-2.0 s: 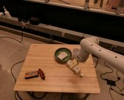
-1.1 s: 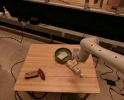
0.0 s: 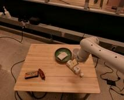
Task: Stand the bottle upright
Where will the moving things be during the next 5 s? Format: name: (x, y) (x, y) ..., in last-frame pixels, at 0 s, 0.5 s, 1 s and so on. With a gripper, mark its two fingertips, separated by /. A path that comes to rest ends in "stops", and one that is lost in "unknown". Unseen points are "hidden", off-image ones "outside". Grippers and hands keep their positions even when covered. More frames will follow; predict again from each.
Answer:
clear plastic bottle with white cap: (74, 68) (74, 68) (74, 68) (74, 68) (74, 68) (74, 68) (74, 68) (72, 68) (70, 66) stops
robot's right gripper: (83, 64)/(72, 69) (83, 65)/(73, 70) (83, 68)/(74, 74) (84, 68)/(75, 75) (82, 68)/(74, 74) (80, 67)/(73, 73) (79, 68)/(72, 73) (77, 69)/(71, 73) (74, 66)/(69, 69) (74, 66)/(69, 69) (73, 67)/(68, 69)

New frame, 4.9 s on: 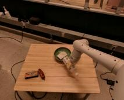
clear plastic bottle with white cap: (69, 65) (68, 65) (67, 64) (66, 63) (65, 63) (63, 63) (61, 62) (59, 61) (59, 58) (61, 55) (63, 56)
robot's right gripper: (74, 67)/(68, 69) (72, 67)/(66, 69) (71, 68)/(64, 67) (68, 67)/(62, 65) (67, 68)/(60, 64) (65, 68)/(59, 63) (60, 68)/(56, 61) (59, 67)/(56, 60) (59, 61)/(59, 52) (61, 59)/(61, 50) (63, 60)/(64, 51)

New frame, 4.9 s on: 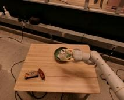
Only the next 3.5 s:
clear plastic bottle with white cap: (63, 55) (63, 57) (63, 58) (62, 66) (61, 72) (62, 72) (62, 74) (62, 74)
robot's right gripper: (63, 59)/(64, 51) (63, 60)/(65, 52) (63, 61)/(64, 54) (61, 68)/(62, 62) (61, 73)/(61, 67) (61, 74)/(62, 67) (62, 78)/(63, 66) (63, 79)/(63, 66)

